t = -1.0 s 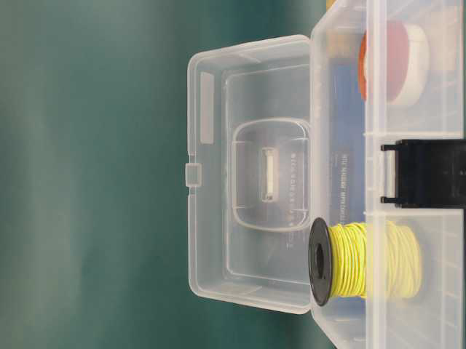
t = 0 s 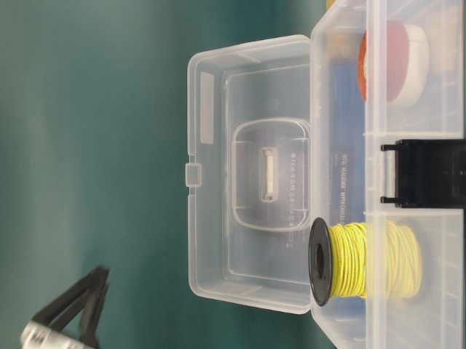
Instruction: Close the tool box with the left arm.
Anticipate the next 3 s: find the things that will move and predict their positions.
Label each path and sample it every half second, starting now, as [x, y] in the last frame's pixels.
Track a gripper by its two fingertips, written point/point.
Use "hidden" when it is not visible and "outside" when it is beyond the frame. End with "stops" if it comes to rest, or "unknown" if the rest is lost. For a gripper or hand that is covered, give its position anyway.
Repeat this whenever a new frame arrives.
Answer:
translucent tool box lid: [250, 174] [250, 174] [250, 174] [243, 174] [230, 174] [260, 174] [302, 173]
black robot gripper: [107, 269]/[107, 285] [178, 224]/[170, 246] [215, 218]/[206, 220] [192, 216]/[186, 219] [161, 228]/[157, 235] [140, 275]/[136, 282] [120, 331]/[117, 336]

